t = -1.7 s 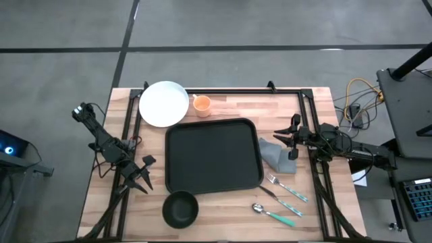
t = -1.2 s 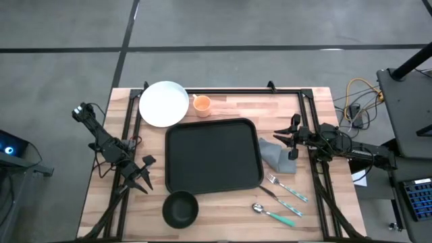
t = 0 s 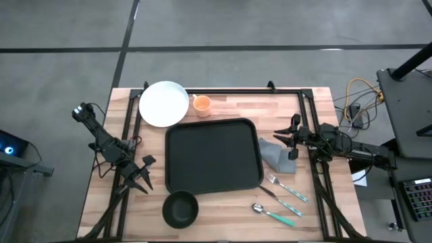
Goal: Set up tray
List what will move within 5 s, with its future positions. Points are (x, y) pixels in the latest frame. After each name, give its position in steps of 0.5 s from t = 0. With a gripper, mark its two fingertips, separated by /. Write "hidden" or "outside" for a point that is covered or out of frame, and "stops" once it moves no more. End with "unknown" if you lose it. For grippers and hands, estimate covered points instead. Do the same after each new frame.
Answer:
robot's left gripper: (152, 190)/(149, 193) (147, 186)/(145, 189) (132, 164)/(133, 169) (143, 133)/(145, 137) (159, 117)/(161, 121) (187, 116)/(188, 119) (194, 106)/(195, 109) (199, 93)/(202, 99) (202, 97)/(206, 106) (203, 102)/(206, 110) (204, 105)/(207, 112)

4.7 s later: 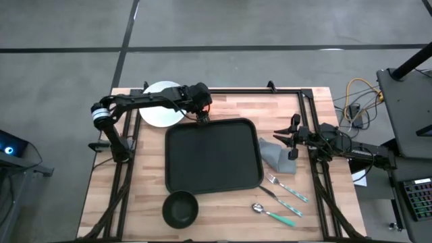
orange mug: (202, 105) (202, 105) (202, 105) (203, 102) hidden (213, 123) (194, 132) (184, 134) (178, 135) stops
robot's left gripper: (203, 104)/(206, 111) (203, 104)/(206, 111) (204, 107)/(205, 108) (205, 105)/(205, 105) (209, 112)/(209, 112) (208, 132)/(208, 132) (195, 136)/(195, 136) (184, 138)/(184, 138) (181, 137)/(181, 137) stops

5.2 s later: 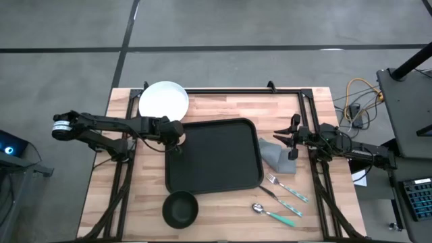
white plate: (164, 104) (164, 104) (164, 104) (164, 104) (164, 104) (164, 104) (164, 104) (164, 104) (164, 104) (166, 101) (175, 97)
robot's left gripper: (180, 138)/(180, 138) (180, 137)/(180, 138) (179, 135)/(181, 139) (183, 130)/(185, 135) (178, 113)/(181, 117) (182, 101)/(186, 104) (189, 102)/(192, 105) (186, 103)/(190, 106) (187, 106)/(190, 108) (187, 108)/(190, 110) (189, 110)/(189, 110)

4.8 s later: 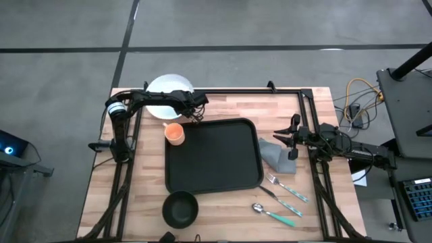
white plate: (169, 97) (183, 97) (200, 102) (215, 116) (214, 139) (212, 157) (206, 161) (199, 163) (195, 164) stops
robot's left gripper: (188, 109)/(188, 109) (196, 109)/(196, 109) (213, 115)/(213, 115) (220, 137)/(220, 137) (214, 161)/(214, 161) (209, 181)/(209, 181) (203, 187)/(203, 187) (197, 191)/(197, 191) (194, 191)/(194, 191) stops

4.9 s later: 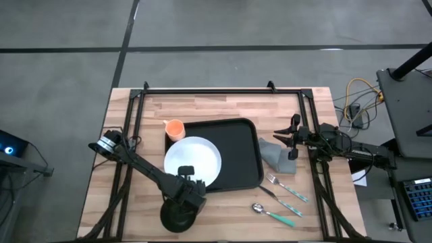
black bowl: (178, 213) (178, 213) (178, 214) (178, 215) (178, 215) (178, 215) (178, 215) (178, 215) (181, 217) (187, 215) (191, 203)
robot's left gripper: (193, 189)/(193, 189) (192, 189)/(192, 189) (191, 188)/(191, 190) (189, 185)/(189, 189) (190, 186)/(189, 190) (187, 192)/(186, 196) (185, 192)/(185, 196) (186, 195)/(185, 199) (187, 200)/(187, 201) (192, 197)/(192, 197) (195, 184)/(195, 184)

